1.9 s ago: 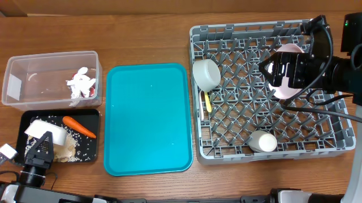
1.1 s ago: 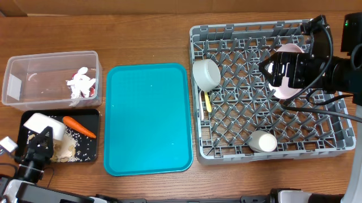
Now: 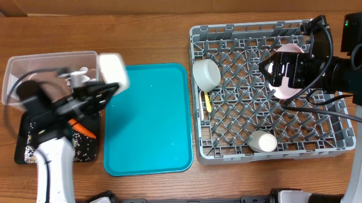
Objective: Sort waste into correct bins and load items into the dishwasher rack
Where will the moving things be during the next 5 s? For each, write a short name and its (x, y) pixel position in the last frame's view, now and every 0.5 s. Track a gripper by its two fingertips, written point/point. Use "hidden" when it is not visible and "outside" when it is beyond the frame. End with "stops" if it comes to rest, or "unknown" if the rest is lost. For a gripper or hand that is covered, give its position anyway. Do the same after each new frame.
white bowl: (113, 72) (209, 86) (222, 87) (224, 95) (221, 101) (222, 102) (220, 104) (218, 103) stops
robot's left gripper: (122, 83)/(122, 84) (205, 100)/(205, 100) (225, 92)/(225, 92) (226, 97)/(226, 97) (223, 103)/(223, 103) (225, 106)/(225, 106) (224, 108)/(227, 110) (218, 109)/(225, 112) (205, 107)/(217, 106) (182, 112)/(199, 110) (191, 86)/(213, 99)

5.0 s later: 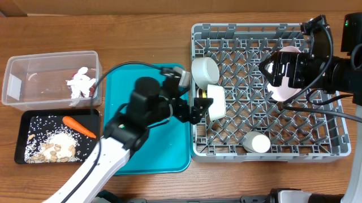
white bowl: (216, 102) (216, 102) (216, 106) (213, 118) stops
pale grey bowl: (205, 73) (205, 73) (205, 75) (205, 86) stops
white cup: (257, 143) (257, 143) (260, 143) (274, 143) stops
robot's left gripper: (191, 86)/(213, 99) (204, 81)/(204, 81) (207, 88)/(207, 88) (197, 92)/(206, 96) (199, 98)/(203, 100) (133, 93)/(166, 100) (72, 112)/(113, 107) (71, 109)/(112, 103) stops
robot's right gripper: (260, 68)/(291, 68) (260, 68)/(291, 68) (260, 68)/(291, 69) (260, 68)/(291, 68) (260, 68)/(291, 69) (260, 68)/(291, 68) (260, 68)/(291, 68) (261, 67)/(292, 68) (280, 56)/(323, 45) (255, 120)/(287, 110) (250, 119)/(281, 110)

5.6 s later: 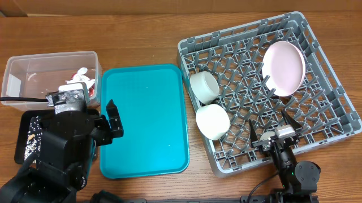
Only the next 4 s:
robot's left gripper: (70, 109)/(112, 103) (67, 114)/(109, 107) (79, 106)/(116, 105) (102, 117)/(134, 122) (107, 118)/(137, 122) stops

